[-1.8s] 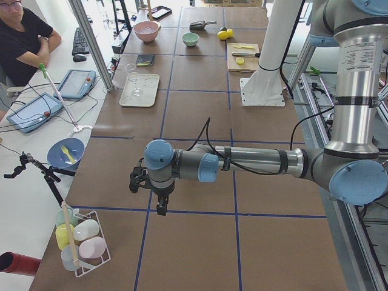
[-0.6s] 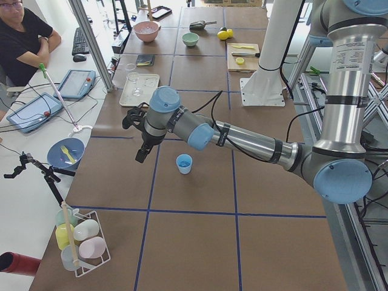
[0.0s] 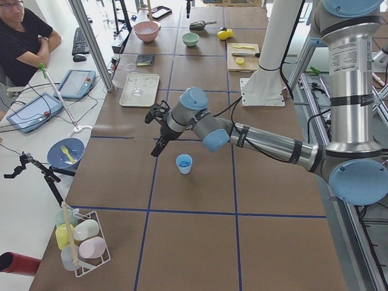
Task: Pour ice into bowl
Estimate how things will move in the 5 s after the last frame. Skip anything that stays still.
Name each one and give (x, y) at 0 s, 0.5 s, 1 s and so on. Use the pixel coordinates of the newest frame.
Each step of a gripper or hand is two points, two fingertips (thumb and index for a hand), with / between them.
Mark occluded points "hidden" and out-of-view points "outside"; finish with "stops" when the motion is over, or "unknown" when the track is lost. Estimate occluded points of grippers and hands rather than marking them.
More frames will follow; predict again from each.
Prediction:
green bowl: (190, 39) (190, 39) (190, 39) (191, 40) (191, 39) (188, 39) (185, 49) (188, 57) (192, 65) (195, 71) (196, 71)
left gripper: (153, 156)/(155, 153) (160, 153)/(160, 150) (167, 149)/(166, 146) (168, 149)/(166, 146) (173, 149)/(169, 146) (184, 151)/(178, 149) (198, 157)/(191, 155) (199, 162)/(193, 155) (197, 166)/(193, 154) (194, 170)/(192, 153) (189, 173)/(189, 154)
right gripper: (188, 18)/(188, 16) (189, 27)/(189, 25) (191, 36)/(191, 34) (192, 37)/(192, 34) (191, 36)/(191, 34) (189, 36)/(189, 34) (188, 47)/(188, 45) (191, 55)/(191, 52) (195, 62)/(195, 59) (198, 67)/(198, 64) (199, 68)/(199, 65)

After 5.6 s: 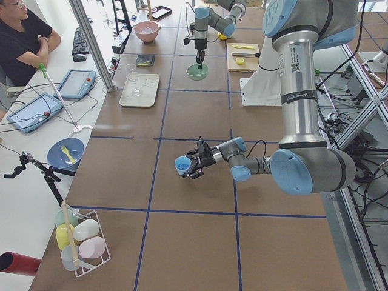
light blue cup: (183, 165) (177, 156) (170, 147) (166, 140) (165, 137) (170, 127) (176, 116) (183, 104) (186, 100) (189, 97) (191, 94)
green bowl: (197, 72) (197, 77) (198, 82) (197, 89) (196, 99) stops
left gripper: (182, 176)/(184, 156) (176, 166)/(178, 147) (169, 156)/(172, 138) (165, 149)/(168, 132) (163, 145)/(168, 129) (168, 134)/(172, 120) (173, 122)/(178, 109) (179, 109)/(185, 98) (182, 104)/(187, 95) (185, 99)/(189, 92) (187, 95)/(191, 90)
right gripper: (200, 69)/(200, 66) (200, 73)/(200, 71) (200, 78)/(200, 76) (199, 85)/(199, 82) (195, 94)/(195, 91) (194, 86)/(194, 84) (192, 73)/(192, 71) (191, 61)/(191, 58) (192, 59)/(192, 57) stops
person's hand: (40, 38)/(46, 38) (39, 35)/(44, 33) (38, 32)/(41, 28) (33, 27)/(36, 20) (26, 21)/(28, 10) stops

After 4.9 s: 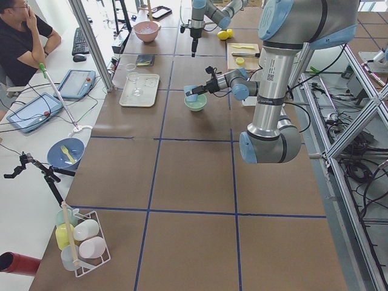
light blue cup: (191, 93) (190, 95) (190, 96) (189, 97) (189, 97) (189, 95) (190, 91) (192, 93) (190, 102) (187, 113) (184, 124)
left gripper: (187, 95)/(191, 90) (188, 97)/(189, 90) (190, 100)/(187, 91) (191, 103)/(185, 91) (192, 103)/(185, 90) (192, 101)/(185, 89) (192, 97)/(185, 84) (188, 94)/(191, 88) (185, 103)/(191, 97) (183, 118)/(188, 107) (181, 132)/(185, 117)
right gripper: (193, 57)/(193, 55) (192, 57)/(193, 54) (192, 57)/(193, 54) (192, 56)/(192, 54) (192, 56)/(192, 54) (192, 56)/(192, 54) (192, 56)/(192, 54) (192, 56)/(192, 54) (191, 59)/(191, 56) (191, 62)/(191, 60) (191, 66)/(191, 64)

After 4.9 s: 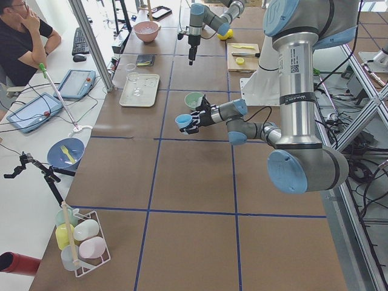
light blue cup: (184, 122) (180, 132) (176, 142) (174, 148) (174, 151) (174, 153) (174, 153) (174, 157) (176, 161) (179, 164) (183, 167)
green bowl: (195, 101) (195, 101) (195, 101) (195, 101) (195, 101) (195, 101) (192, 101) (188, 92) (186, 82) (186, 72) (186, 62)
left gripper: (181, 131)/(186, 116) (178, 141)/(181, 124) (175, 150)/(177, 133) (173, 157)/(175, 139) (173, 159)/(175, 141) (173, 162)/(175, 144) (173, 162)/(175, 144) (173, 166)/(175, 147) (175, 170)/(177, 151) (179, 173)/(180, 154) (183, 176)/(184, 157)
right gripper: (190, 65)/(191, 62) (193, 77)/(193, 74) (195, 88)/(195, 86) (196, 95)/(196, 93) (196, 96)/(196, 94) (196, 97)/(196, 95) (194, 96)/(194, 94) (190, 87)/(190, 85) (188, 77)/(188, 74) (188, 67)/(188, 64) (187, 57)/(187, 54)
person's hand: (18, 16)/(27, 7) (31, 19)/(39, 12) (45, 22)/(51, 16) (48, 22)/(51, 17) (39, 20)/(40, 14) (29, 18)/(28, 11) stops

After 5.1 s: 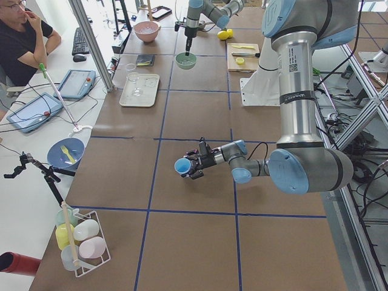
green bowl: (186, 61) (189, 57) (193, 52) (195, 48) (196, 44) (197, 39) stops
left gripper: (183, 176)/(184, 157) (180, 167)/(181, 149) (177, 157)/(178, 141) (174, 151)/(175, 137) (170, 150)/(172, 135) (165, 148)/(169, 134) (156, 150)/(160, 142) (149, 163)/(152, 158) (144, 183)/(146, 178) (148, 193)/(150, 189) (155, 202)/(156, 198)
right gripper: (187, 55)/(187, 53) (190, 51)/(190, 49) (194, 47)/(194, 45) (196, 43)/(196, 40) (196, 38)/(196, 36) (197, 34)/(197, 31) (195, 24)/(195, 22) outside outside outside outside
person's hand: (27, 18)/(25, 12) (32, 28)/(32, 23) (36, 38)/(40, 35) (39, 43)/(44, 42) stops

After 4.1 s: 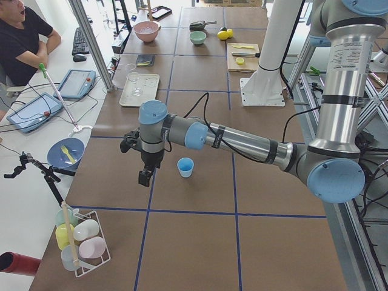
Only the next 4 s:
left gripper: (143, 186)/(145, 181) (150, 195)/(151, 190) (156, 203)/(157, 199) (161, 210)/(162, 207) (161, 210)/(162, 207) (161, 210)/(162, 207) (160, 210)/(161, 206) (158, 208)/(160, 204) (157, 207)/(158, 203)

